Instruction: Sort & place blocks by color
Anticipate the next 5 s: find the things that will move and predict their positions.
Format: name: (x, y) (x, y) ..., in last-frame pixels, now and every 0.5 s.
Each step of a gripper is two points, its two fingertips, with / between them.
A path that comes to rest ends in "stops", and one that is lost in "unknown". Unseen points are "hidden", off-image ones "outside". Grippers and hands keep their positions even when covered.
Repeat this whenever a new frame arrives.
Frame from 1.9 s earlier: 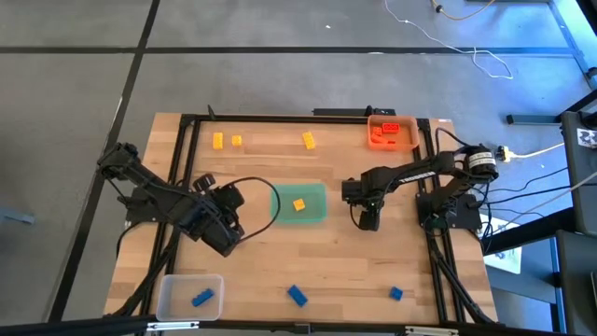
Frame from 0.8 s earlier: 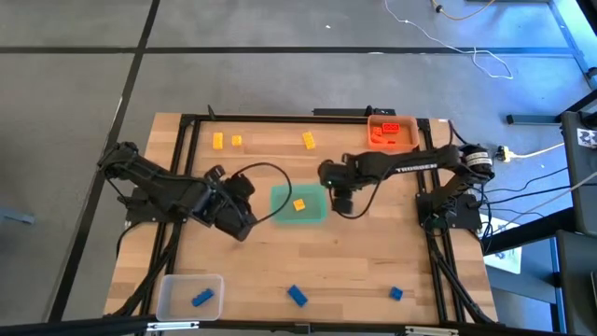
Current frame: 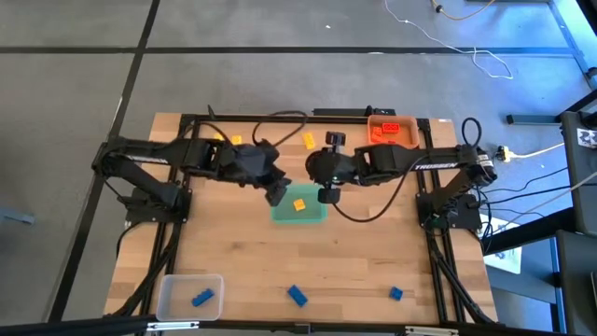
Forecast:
robot's left gripper: (287, 174)/(292, 181) (297, 159)/(302, 165) (301, 157)/(306, 163) (307, 157)/(312, 164) (309, 157)/(311, 160) (308, 159)/(310, 162) (285, 158)/(287, 161) (219, 213)/(219, 217) (192, 281)/(193, 285) (191, 291)/(192, 295) (191, 285)/(193, 293)
robot's right gripper: (313, 168)/(314, 158) (308, 168)/(310, 158) (304, 166)/(306, 156) (304, 165)/(306, 155) (304, 164)/(306, 154) (303, 167)/(307, 149) (317, 168)/(322, 147) (334, 178)/(337, 157) stops

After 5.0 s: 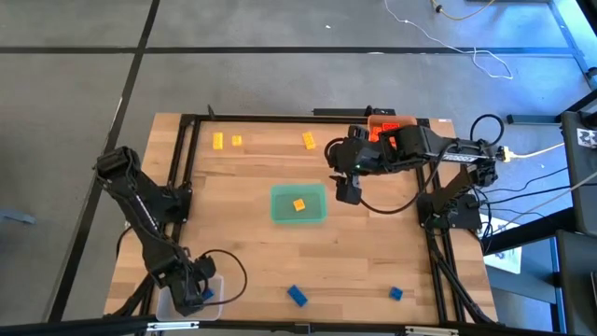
long blue block: (298, 296) (298, 296) (298, 296) (298, 296) (298, 296) (298, 296) (298, 296) (298, 295) (303, 290) (312, 278) hidden
robot's left gripper: (191, 285)/(193, 293) (205, 279)/(207, 287) (206, 239)/(209, 246) (203, 223)/(204, 232) (203, 221)/(204, 230) (207, 216)/(207, 225) (209, 211)/(210, 219) stops
robot's right gripper: (331, 177)/(334, 156) (334, 196)/(334, 176) (355, 216)/(356, 198) (331, 266)/(341, 252) (302, 287)/(312, 273) (294, 295)/(303, 280) (295, 301)/(302, 284) (299, 299)/(305, 283) (306, 295)/(314, 281) (313, 284)/(324, 273) (311, 282)/(324, 273)

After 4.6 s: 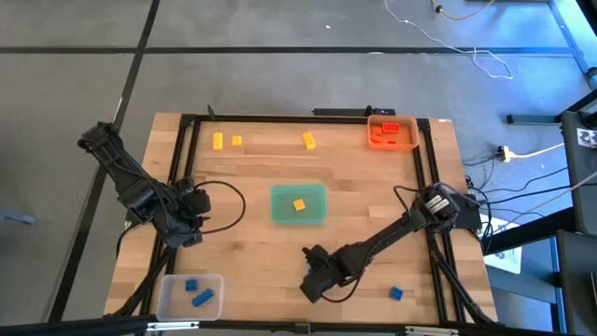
long blue block: (313, 275) hidden hidden hidden hidden hidden (274, 246) (271, 246) (267, 246) (263, 246) (262, 245)
robot's left gripper: (209, 210)/(210, 219) (209, 210)/(210, 219) (209, 210)/(210, 219) (209, 210)/(210, 219) (209, 210)/(210, 219) (223, 217)/(221, 226) (238, 215)/(235, 224) (243, 232)/(239, 239) (253, 236)/(249, 240) (254, 243)/(250, 245) (255, 244)/(251, 246)
robot's right gripper: (314, 282)/(325, 271) (310, 283)/(322, 275) (311, 282)/(324, 274) (314, 282)/(326, 274) (317, 278)/(324, 273) (305, 264)/(312, 259) (283, 258)/(287, 250) (271, 246)/(274, 237) (266, 252)/(268, 242) stops

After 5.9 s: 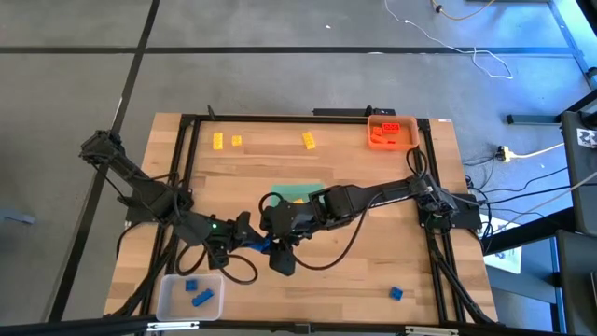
long blue block: (260, 245) (233, 252) (206, 259) (191, 287) (185, 300) hidden (183, 298) stops
robot's left gripper: (265, 242)/(263, 243) (250, 230)/(246, 234) (207, 256)/(204, 261) (181, 292)/(180, 298) (184, 295)/(183, 301) (182, 293)/(181, 304) (195, 265)/(193, 276) (211, 221)/(209, 233) (220, 206)/(219, 218) (223, 208)/(222, 220) (225, 205)/(224, 217)
robot's right gripper: (263, 254)/(265, 243) (276, 243)/(279, 228) (279, 219)/(281, 201) (279, 207)/(281, 189) (280, 207)/(282, 189) (300, 211)/(302, 194) (331, 221)/(334, 204) (375, 250)/(385, 237) (397, 290)/(409, 279) (398, 294)/(407, 284) (398, 299)/(407, 288)

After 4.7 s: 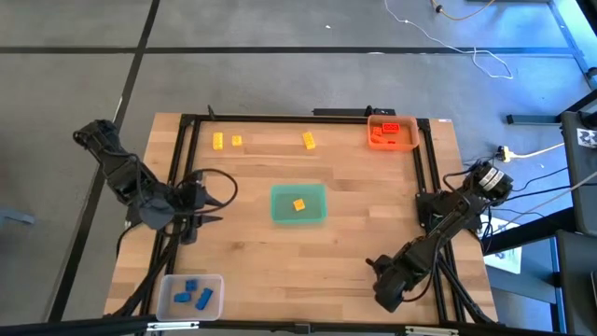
small blue block: hidden hidden hidden hidden hidden hidden (298, 240) (288, 241) (282, 239) (279, 244) (269, 247)
robot's left gripper: (224, 207)/(223, 219) (225, 205)/(225, 216) (225, 205)/(225, 216) (225, 205)/(225, 216) (225, 205)/(225, 216) (226, 205)/(225, 217) (252, 223)/(248, 234) (272, 238)/(267, 244) (282, 239)/(276, 245) (285, 239)/(279, 243) (289, 231)/(283, 236)
robot's right gripper: (395, 300)/(404, 289) (398, 299)/(406, 288) (395, 301)/(403, 290) (394, 299)/(401, 290) (377, 297)/(384, 289) (335, 276)/(342, 267) (295, 248)/(299, 237) (284, 250)/(285, 238) stops

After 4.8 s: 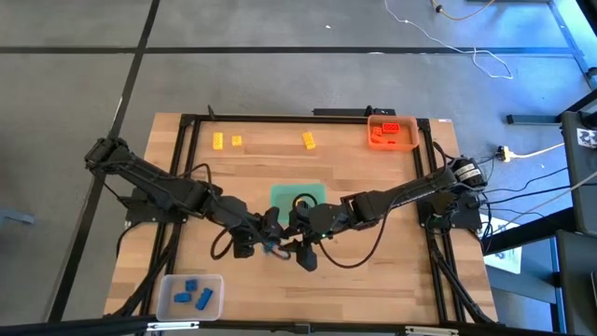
small blue block: (269, 247) hidden hidden hidden (229, 227) hidden hidden hidden hidden hidden hidden
robot's left gripper: (288, 238)/(282, 242) (270, 221)/(263, 230) (240, 222)/(236, 233) (238, 226)/(234, 237) (226, 223)/(227, 233) (224, 224)/(231, 231) (226, 223)/(232, 231) (223, 219)/(229, 226) (221, 220)/(226, 227) (224, 222)/(226, 226) (208, 242)/(208, 248)
robot's right gripper: (279, 249)/(279, 237) (283, 249)/(284, 237) (285, 248)/(286, 237) (285, 242)/(285, 241) stops

